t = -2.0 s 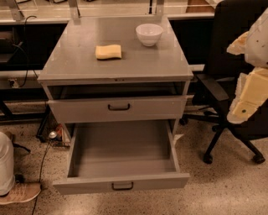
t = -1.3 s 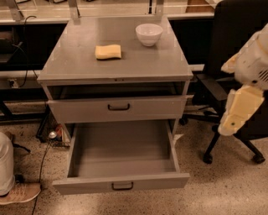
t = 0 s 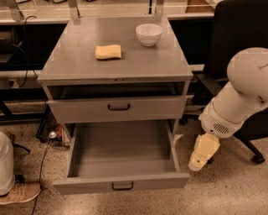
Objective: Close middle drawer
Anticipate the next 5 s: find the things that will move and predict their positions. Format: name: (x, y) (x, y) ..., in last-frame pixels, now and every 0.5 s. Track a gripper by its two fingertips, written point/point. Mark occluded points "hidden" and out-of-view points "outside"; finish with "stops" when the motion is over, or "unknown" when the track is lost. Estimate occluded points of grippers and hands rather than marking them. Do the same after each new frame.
gray drawer with black handle: (122, 156) (122, 156) (122, 156) (122, 156) (122, 156) (122, 156) (122, 156) (122, 155) (122, 153) (122, 151) (122, 142)
robot gripper with yellow fingers: (193, 168)/(200, 118) (181, 192)/(193, 149) (178, 197)/(187, 168) (178, 193)/(182, 182) (177, 192)/(180, 188) (170, 196)/(172, 193) (162, 196)/(165, 192) (152, 192)/(155, 189) (146, 187)/(148, 184) (145, 185)/(147, 182) (143, 178)/(145, 175)

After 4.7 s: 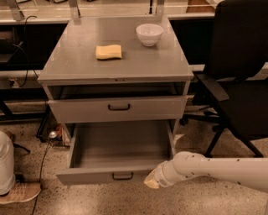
gray drawer with black handle: (122, 149) (122, 139) (121, 136) (121, 135) (121, 132) (121, 129) (121, 126) (121, 124) (121, 122) stops
robot gripper with yellow fingers: (144, 182)/(147, 179) (143, 176)/(145, 173) (143, 172)/(145, 169) (144, 167)/(146, 164) (145, 157)/(147, 155) (145, 153)/(147, 150) (143, 147)/(145, 144) (141, 144)/(143, 141) (138, 140)/(140, 137) stops

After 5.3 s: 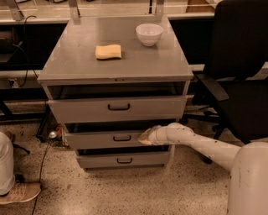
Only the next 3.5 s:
robot gripper with yellow fingers: (138, 140)/(140, 137) (137, 143)/(140, 137) (137, 146)/(140, 137) (136, 151)/(140, 136) (137, 149)/(140, 136) (141, 142)/(143, 136) (153, 138)/(154, 134) (165, 132)/(166, 129)

